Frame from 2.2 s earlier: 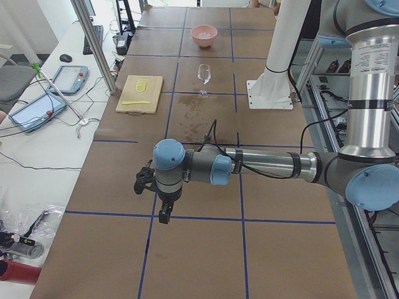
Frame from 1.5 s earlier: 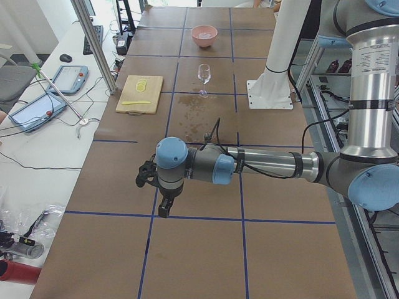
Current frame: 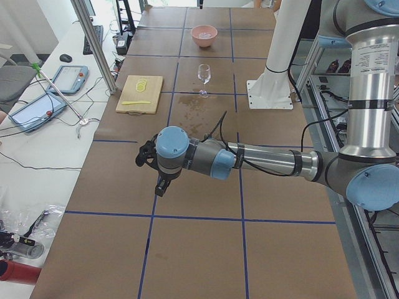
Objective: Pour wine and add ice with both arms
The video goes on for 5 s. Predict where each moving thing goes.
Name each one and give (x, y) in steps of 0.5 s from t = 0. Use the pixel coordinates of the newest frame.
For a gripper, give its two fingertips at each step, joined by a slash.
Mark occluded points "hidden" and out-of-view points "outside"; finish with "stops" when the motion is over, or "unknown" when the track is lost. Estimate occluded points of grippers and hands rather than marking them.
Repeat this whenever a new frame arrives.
robot's left gripper: (163, 191)/(174, 171) (157, 167)/(169, 149) (160, 146)/(169, 129) (174, 134)/(181, 119) (190, 138)/(197, 124) (202, 142)/(207, 127) (207, 148)/(211, 133) (207, 150)/(211, 136) (206, 152)/(209, 139) (204, 152)/(207, 141) (204, 151)/(206, 142)

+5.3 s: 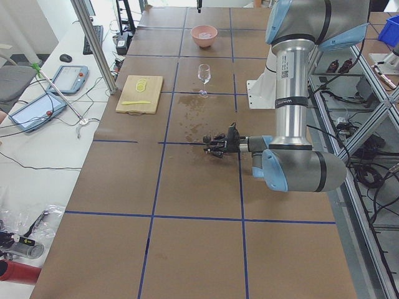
steel jigger: (207, 144) (207, 139) (206, 134) (206, 123) (205, 107) (204, 91) (202, 79) (201, 75) (199, 70) stops
robot's left gripper: (204, 149)/(205, 144) (204, 147)/(204, 144) (203, 142)/(204, 139) (204, 123)/(205, 120) (203, 101)/(205, 98) (202, 87)/(203, 85) (199, 78)/(201, 77) (197, 72)/(198, 71) stops

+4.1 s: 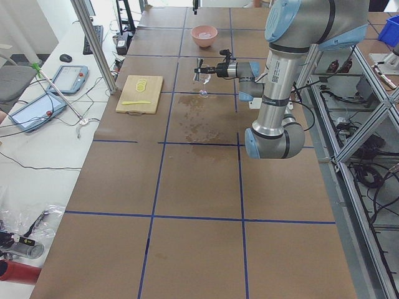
steel jigger: (198, 70) (198, 69) (198, 69) (197, 69) (197, 69) (196, 68) (197, 67) (197, 66) (197, 79) (196, 96) (194, 114)
robot's left gripper: (194, 71)/(195, 71) (194, 72)/(195, 72) (194, 70)/(195, 71) (193, 69)/(195, 71) (193, 69)/(194, 71) (192, 68)/(193, 71) (193, 68)/(193, 72) (193, 67)/(194, 70) (192, 65)/(193, 67) (191, 80)/(192, 79) (190, 111)/(192, 109)
robot's right gripper: (194, 16)/(193, 12) (194, 16)/(193, 12) (193, 15)/(192, 12) (193, 15)/(191, 12) (193, 15)/(191, 12) (193, 15)/(191, 12) (193, 15)/(191, 12) (193, 15)/(192, 12) (192, 16)/(191, 13) (191, 23)/(191, 19) (193, 26)/(192, 21)

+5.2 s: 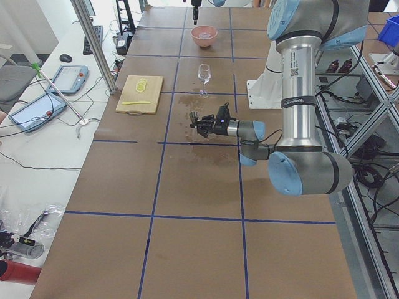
steel jigger: (194, 121) (194, 131) (193, 140) (194, 145) (197, 146) (199, 147) stops
robot's left gripper: (190, 126)/(192, 123) (190, 148)/(191, 145) (191, 148)/(192, 145) (196, 149)/(197, 146) (197, 150)/(198, 147) (197, 150)/(199, 147) (197, 150)/(199, 147) (197, 151)/(199, 146) (198, 154)/(204, 142) (204, 157)/(212, 144) (211, 166)/(220, 155)

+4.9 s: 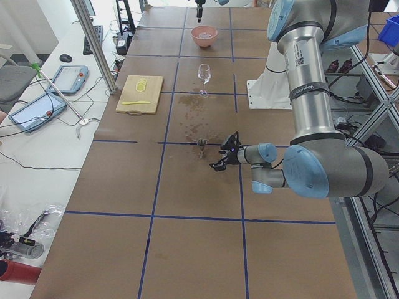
clear ice cube: (204, 35) (204, 35) (204, 35) (204, 35) (204, 35) (204, 35) (204, 34) (203, 32) (202, 40) (200, 49) (201, 57)
robot's left gripper: (210, 164)/(218, 153) (208, 176)/(217, 163) (178, 183)/(188, 170) (163, 175)/(173, 159) (162, 169)/(172, 152) (162, 168)/(172, 150) (163, 166)/(173, 149) (166, 168)/(175, 150) (172, 174)/(181, 156) stops
robot's right gripper: (197, 23)/(196, 19) (198, 26)/(198, 21) (201, 31)/(200, 26) (202, 33)/(201, 28) (203, 37)/(203, 31) (204, 38)/(204, 33) (204, 37)/(204, 35) (202, 32)/(202, 31) (196, 32)/(196, 31) (196, 48)/(197, 47) (200, 60)/(201, 59)

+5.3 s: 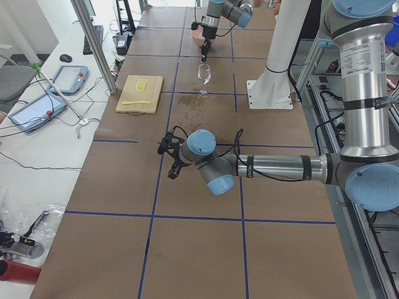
clear ice cube: (203, 62) (204, 63) (204, 65) (204, 71) (204, 76) stops
robot's left gripper: (171, 173)/(180, 155) (171, 173)/(180, 155) (171, 173)/(180, 155) (171, 175)/(180, 157) (161, 193)/(172, 175) (144, 208)/(157, 189) (130, 188)/(142, 169) (146, 191)/(155, 170) (158, 207)/(171, 187) (162, 213)/(176, 194) (150, 203)/(163, 183)
robot's right gripper: (200, 61)/(201, 60) (201, 63)/(202, 62) (201, 63)/(203, 62) (198, 59)/(201, 56) (189, 43)/(192, 39) (185, 25)/(186, 20) (184, 15)/(184, 10) (187, 6)/(186, 2) (189, 3)/outside (189, 5)/(188, 1) (188, 7)/(187, 2)

